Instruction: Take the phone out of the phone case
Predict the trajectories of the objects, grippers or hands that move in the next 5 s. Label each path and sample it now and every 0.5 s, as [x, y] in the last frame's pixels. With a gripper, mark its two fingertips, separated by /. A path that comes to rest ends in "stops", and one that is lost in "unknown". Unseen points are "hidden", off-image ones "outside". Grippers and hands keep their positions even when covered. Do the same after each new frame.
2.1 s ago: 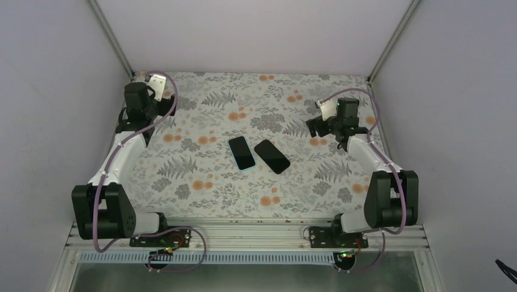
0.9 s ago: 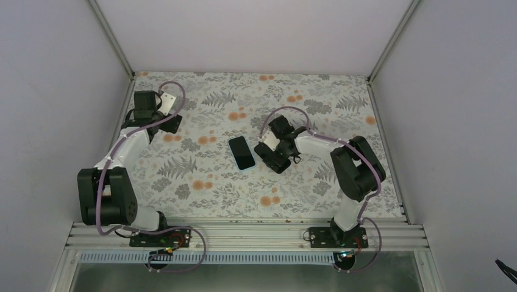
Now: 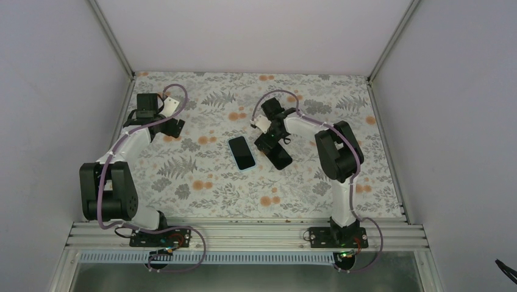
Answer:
black smartphone with teal edge: [275, 152] [286, 155] [290, 163] [289, 167] [289, 167] [288, 169] [287, 169] [289, 167] [285, 150] [271, 127] [262, 125]
black phone case: [275, 152] [286, 155] [290, 163] [289, 167] [289, 167] [288, 169] [287, 169] [289, 167] [285, 150] [271, 127] [262, 125]
robot's left gripper: [159, 113]/[181, 125] [160, 115]/[182, 126] [162, 116]/[184, 127] [165, 112]/[186, 124] [165, 112]/[185, 125] [164, 112]/[185, 125] [164, 112]/[185, 124] [184, 104]/[202, 120] [222, 109]/[232, 124] [242, 113]/[250, 121] [249, 114]/[253, 117]
robot's right gripper: [261, 149]/[275, 134] [282, 142]/[298, 129] [299, 155]/[316, 141] [300, 165]/[309, 146] [291, 177]/[299, 161] [290, 181]/[299, 163] [290, 184]/[301, 165] [290, 179]/[299, 165] [290, 160]/[300, 144] [271, 136]/[282, 119] [263, 134]/[273, 117]

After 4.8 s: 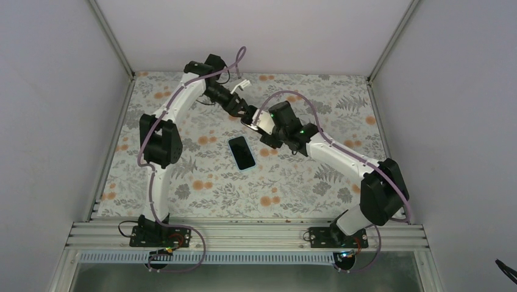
black smartphone with teal edge: [263, 123] [260, 127] [257, 130] [255, 132] [257, 136] [261, 147] [263, 149] [265, 146] stops
black phone case: [263, 123] [260, 127] [257, 130] [255, 132] [257, 136] [261, 147] [263, 149] [265, 146] stops
robot's left gripper: [246, 110]/[253, 117] [253, 117]/[254, 118] [247, 126]/[247, 127] [248, 127]/[248, 129] [252, 131]/[252, 133] [255, 148]/[255, 150] [256, 143]/[256, 145] [257, 141]/[257, 143] stops
robot's right gripper: [264, 135]/[274, 118] [260, 137]/[272, 114] [278, 145]/[284, 123] [276, 146]/[280, 126] [278, 147]/[283, 129] [286, 130]/[293, 114] [292, 158]/[295, 137] [288, 159]/[290, 139] [286, 157]/[289, 137] stops

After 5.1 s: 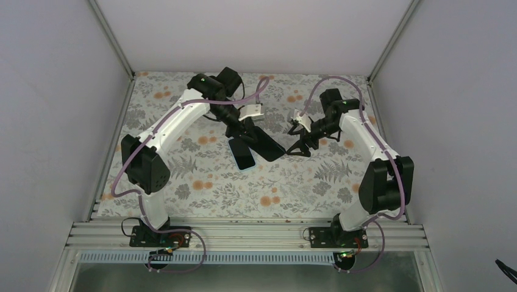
black smartphone with teal edge: [264, 144] [263, 142] [260, 138] [256, 137] [251, 136] [253, 126] [257, 113] [282, 72] [286, 56] stops
black phone case: [264, 144] [263, 142] [260, 138] [256, 137] [251, 136] [253, 126] [257, 113] [282, 72] [286, 56] stops
robot's left gripper: [257, 139]/[257, 141] [257, 138]/[257, 140] [255, 134]/[255, 136] [249, 130]/[249, 132] [246, 130]/[246, 132] [245, 123]/[245, 125] [247, 94]/[250, 113] [244, 75]/[257, 99] [265, 61]/[282, 80] [272, 63]/[287, 82] [273, 55]/[290, 71]
robot's right gripper: [287, 153]/[290, 134] [286, 150]/[290, 132] [279, 145]/[285, 125] [268, 146]/[266, 125] [257, 140]/[255, 127] [254, 132]/[254, 130] [263, 119]/[263, 117] [286, 79]/[287, 79] [286, 62]/[288, 62] stops

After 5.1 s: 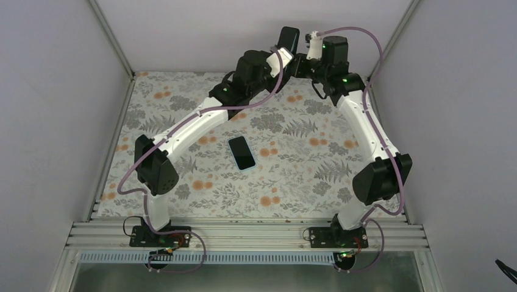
black smartphone with teal edge: [287, 52] [289, 51] [291, 50] [292, 57] [262, 58] [224, 101] [185, 127] [185, 132] stops
black phone case: [287, 52] [289, 51] [291, 50] [295, 59] [312, 62] [300, 90] [289, 130] [291, 132] [299, 133] stops
robot's left gripper: [273, 56]/[290, 72] [279, 60]/[288, 67] [285, 63]/[287, 64] [283, 71]/[285, 72] [251, 71]/[253, 72] [204, 117]/[204, 118] [182, 133]/[182, 134] [183, 137]/[184, 139] [188, 133]/[195, 148] [172, 86]/[195, 107] [151, 87]/[178, 101]
robot's right gripper: [287, 59]/[289, 59] [289, 57]/[291, 57] [290, 56]/[291, 57] [294, 66]/[296, 66] [312, 72]/[314, 72] [298, 103]/[300, 102] [292, 137]/[293, 137] [297, 137]/[299, 137] [308, 128]/[326, 126] [260, 136]/[277, 118] [231, 144]/[245, 125]

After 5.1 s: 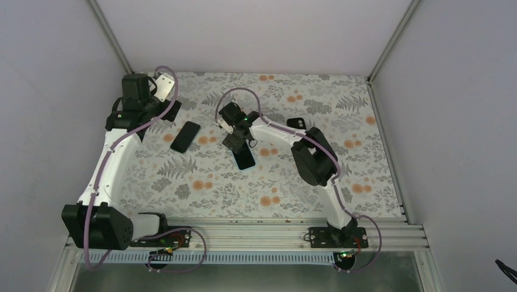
phone in light blue case: [242, 152] [239, 153] [238, 153] [242, 155] [255, 160] [255, 167] [255, 167] [255, 166] [253, 156] [244, 141] [234, 127]
robot's left gripper: [151, 88]/[177, 102] [147, 93]/[173, 105] [145, 93]/[171, 105] [144, 95]/[170, 107] [148, 97]/[173, 108] [150, 100]/[175, 111] [151, 100]/[176, 111] [153, 103]/[177, 113] [174, 108]/[193, 122] [215, 120]/[225, 131] [223, 125]/[228, 129]
robot's right gripper: [231, 145]/[244, 126] [226, 145]/[240, 126] [219, 147]/[231, 128] [221, 148]/[233, 128] [254, 144]/[267, 126] [265, 156]/[279, 137] [255, 178]/[264, 158] [257, 180]/[265, 160] [259, 175]/[265, 159] [246, 148]/[253, 131] [234, 135]/[242, 118]

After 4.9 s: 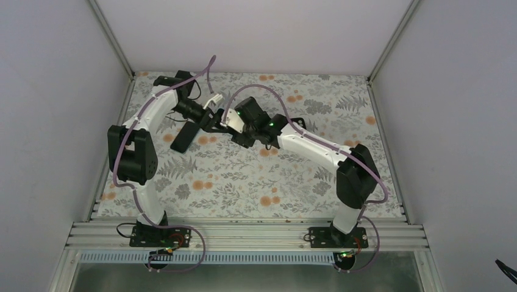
phone in light blue case: [234, 127] [233, 127] [235, 127] [239, 128] [241, 128] [245, 134] [249, 142] stops
robot's left gripper: [221, 125]/[228, 131] [227, 127]/[227, 128] [222, 125]/[223, 127] [229, 130]/[229, 131] [232, 126]/[233, 129] [236, 142]/[236, 144] [237, 139]/[237, 141] stops
robot's right gripper: [235, 137]/[244, 119] [232, 142]/[243, 118] [261, 142]/[270, 120] [257, 147]/[264, 126] [261, 136]/[268, 119] [277, 109]/[289, 92] [271, 144]/[275, 123] [272, 152]/[276, 132] [270, 156]/[272, 136] [270, 156]/[272, 136] [270, 146]/[272, 127]

